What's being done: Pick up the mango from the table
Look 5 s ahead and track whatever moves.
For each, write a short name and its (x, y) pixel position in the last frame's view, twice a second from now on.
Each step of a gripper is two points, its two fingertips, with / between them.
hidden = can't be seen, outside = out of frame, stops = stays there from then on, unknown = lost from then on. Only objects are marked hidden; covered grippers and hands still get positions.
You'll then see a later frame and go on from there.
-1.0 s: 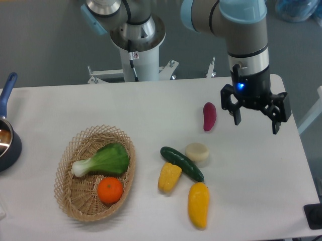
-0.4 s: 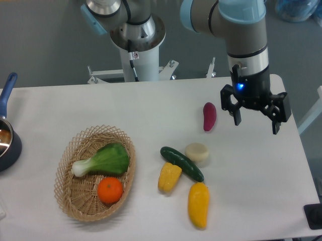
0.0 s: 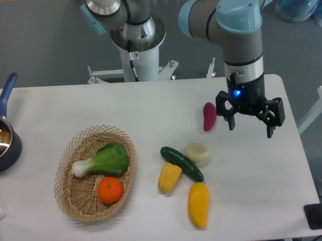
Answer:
yellow mango: (199, 205) (199, 205) (199, 205) (199, 205) (199, 205) (199, 205) (199, 205) (199, 205) (199, 206) (199, 208) (206, 203)
gripper: (277, 131)/(242, 125) (263, 145)/(228, 142) (244, 179)/(211, 177) (237, 192)/(207, 192) (227, 196)/(198, 195) (218, 197)/(190, 197) (221, 196)/(193, 195) (219, 195)/(191, 194) (214, 196)/(199, 196) (212, 199)/(201, 199) (222, 194)/(208, 194)

